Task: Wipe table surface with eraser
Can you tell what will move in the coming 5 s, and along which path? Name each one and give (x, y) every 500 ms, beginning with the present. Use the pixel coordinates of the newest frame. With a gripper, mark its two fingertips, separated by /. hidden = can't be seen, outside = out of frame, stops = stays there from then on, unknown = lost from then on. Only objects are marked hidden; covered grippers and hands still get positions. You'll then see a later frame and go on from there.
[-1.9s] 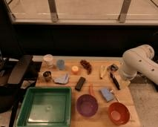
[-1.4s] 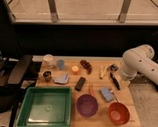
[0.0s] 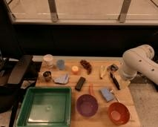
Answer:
robot's right gripper: (121, 89)/(118, 75) (119, 87)/(112, 72) (104, 83)/(92, 72) (100, 82)/(88, 72) (97, 82)/(84, 73) (92, 84)/(80, 77) (85, 85)/(73, 79) (83, 87)/(72, 81) (82, 88)/(74, 83) (79, 86)/(78, 85) (81, 86)/(80, 86)

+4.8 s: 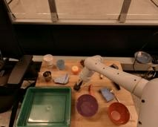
black eraser: (79, 84) (81, 83) (82, 82) (84, 80) (80, 83) (82, 88) (85, 83) (79, 80) (78, 84) (78, 86) (77, 84)
robot's right gripper: (80, 86)/(79, 86) (84, 87)/(83, 86) (86, 86)/(85, 86) (84, 82)/(84, 82) (80, 84)/(79, 84) (82, 91)/(82, 90) (86, 85)/(85, 84) (80, 81)/(79, 81) (78, 86)/(77, 86) (84, 88)/(83, 87) (81, 82)/(80, 81)

